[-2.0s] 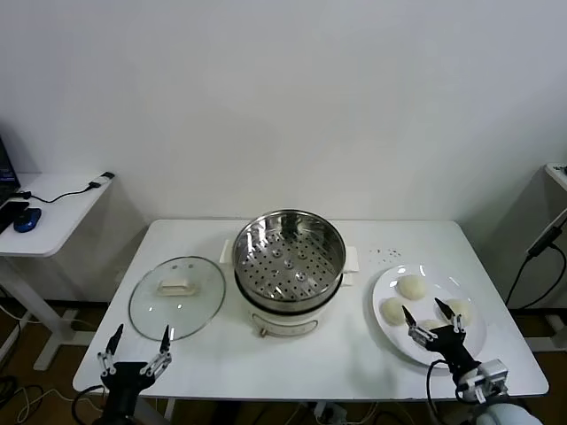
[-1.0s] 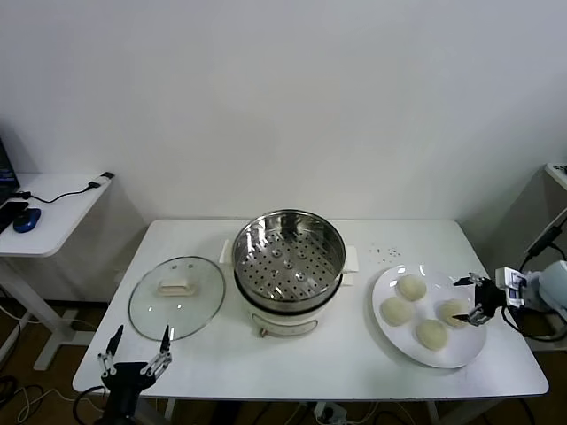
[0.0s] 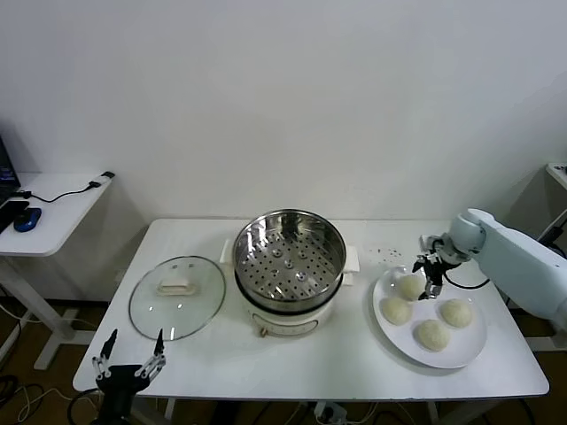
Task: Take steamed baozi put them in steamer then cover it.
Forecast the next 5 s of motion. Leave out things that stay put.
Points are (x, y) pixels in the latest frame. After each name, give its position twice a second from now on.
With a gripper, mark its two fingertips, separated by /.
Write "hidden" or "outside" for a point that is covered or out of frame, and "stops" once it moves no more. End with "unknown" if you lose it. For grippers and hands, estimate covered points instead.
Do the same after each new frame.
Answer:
white steamed baozi: (412, 287) (409, 278) (407, 269) (390, 236) (324, 205) (293, 229) (290, 244) stops
robot's right gripper: (417, 272)/(421, 300) (416, 277)/(420, 298) (416, 272)/(420, 291) (381, 216)/(395, 234) (308, 198)/(331, 207) (283, 227)/(305, 229) (280, 241)/(304, 242) (280, 226)/(311, 229) (321, 194)/(344, 218) (391, 231)/(401, 261) (403, 278)/(411, 308)

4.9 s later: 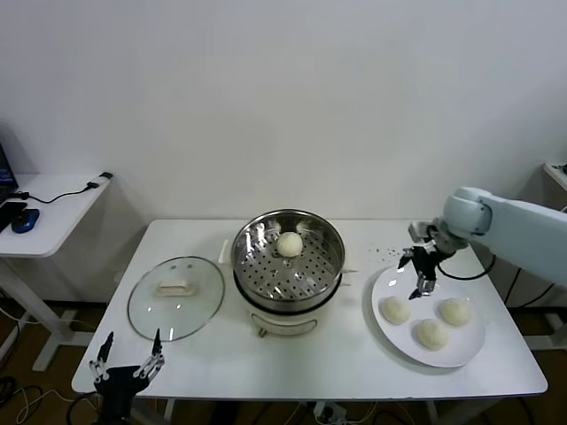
white steamed baozi: (396, 311) (396, 311) (395, 310) (395, 303) (378, 270) (329, 214) (277, 225) (259, 255) (258, 263) stops
robot's right gripper: (403, 272)/(412, 303) (400, 291)/(407, 320) (395, 299)/(401, 324) (397, 297)/(402, 319) (392, 247)/(395, 268) (331, 194)/(333, 215) (273, 217)/(274, 237) (260, 248)/(261, 269) (261, 248)/(262, 277) (297, 221)/(300, 250) (374, 244)/(382, 275)

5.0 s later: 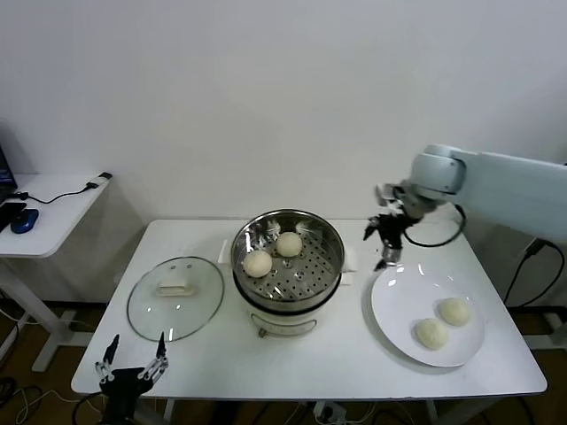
white steamed baozi: (431, 334) (431, 334) (431, 334) (431, 334) (419, 292) (367, 247) (305, 234) (289, 274) (287, 288) stops
robot's left gripper: (116, 336)/(160, 333) (117, 338)/(161, 335) (118, 342)/(161, 340) (119, 343)/(162, 341) (119, 344)/(163, 342) (122, 340)/(165, 339) (119, 343)/(163, 342) (116, 347)/(159, 345) (118, 348)/(160, 346) (119, 346)/(161, 344) (121, 341)/(163, 339)
robot's right gripper: (374, 244)/(382, 275) (423, 297)/(433, 330) (431, 316)/(442, 349) (429, 323)/(437, 347) (420, 290)/(431, 311) (356, 208)/(377, 221) (287, 235)/(312, 239) (276, 276)/(300, 275) (272, 292)/(301, 291) (272, 273)/(307, 275) (316, 216)/(343, 236)

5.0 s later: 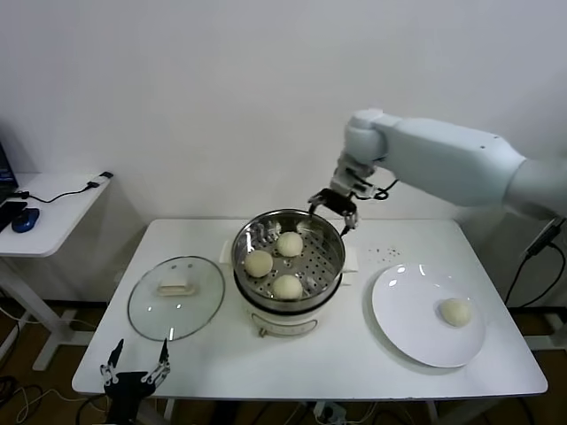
white steamed baozi: (455, 312) (455, 312) (455, 312) (455, 312) (451, 306) (446, 300) (404, 245) (341, 215) (314, 238) (314, 248) (314, 258)
robot's left gripper: (121, 341)/(163, 339) (121, 340)/(164, 339) (123, 341)/(166, 340) (122, 342)/(165, 342) (121, 343)/(164, 342) (121, 344)/(164, 343) (129, 342)/(171, 341) stops
robot's right gripper: (316, 216)/(343, 236) (395, 233)/(409, 262) (445, 282)/(457, 312) (459, 295)/(469, 325) (457, 301)/(465, 325) (455, 298)/(461, 318) (413, 235)/(415, 254) (345, 205)/(347, 224) (320, 232)/(322, 252) (319, 250)/(322, 272) (319, 241)/(322, 269)

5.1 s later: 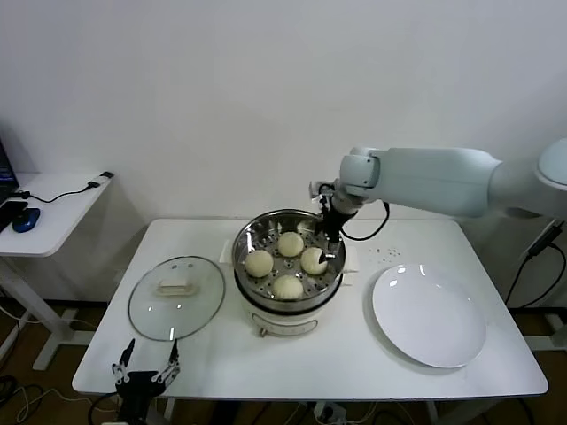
glass lid with white handle: (176, 298) (176, 298) (176, 298) (176, 298) (176, 298) (176, 298) (176, 298) (176, 298) (177, 296) (173, 295) (147, 290)
robot's left gripper: (133, 341)/(174, 340) (128, 339)/(170, 339) (126, 330)/(170, 333) (119, 318)/(163, 327) (128, 307)/(155, 329) (155, 292)/(164, 316) (165, 274)/(171, 297) (165, 262)/(172, 284) (167, 260)/(172, 275) (168, 267)/(169, 270) (145, 261)/(146, 263)
robot's right gripper: (320, 236)/(322, 264) (325, 205)/(323, 234) (342, 178)/(326, 204) (376, 182)/(352, 199) (419, 221)/(391, 231) (442, 248)/(411, 255) (445, 258)/(414, 265) (444, 264)/(413, 271) (442, 269)/(411, 276) (444, 271)/(413, 278) (448, 268)/(417, 275)

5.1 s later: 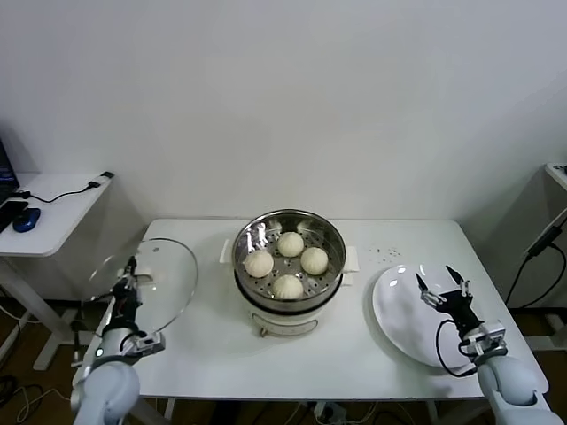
glass lid with white handle: (142, 289) (180, 270) (219, 252) (250, 243) (270, 249) (290, 254) stops
robot's left gripper: (137, 260)/(138, 262) (111, 239)/(113, 241) (178, 214)/(179, 217) (249, 206)/(250, 209) (279, 215)/(280, 218) (285, 220)/(285, 222) (281, 222)/(282, 225) (279, 223)/(280, 231) (268, 221)/(272, 246) (207, 228)/(225, 253) (138, 264)/(177, 276)
robot's right gripper: (449, 267)/(418, 274) (449, 264)/(418, 272) (451, 260)/(420, 267) (454, 261)/(423, 268) (455, 262)/(425, 269) (455, 263)/(424, 270) (454, 263)/(423, 270) (456, 263)/(425, 270) (461, 262)/(430, 269) (462, 264)/(431, 271) (455, 265)/(423, 272)

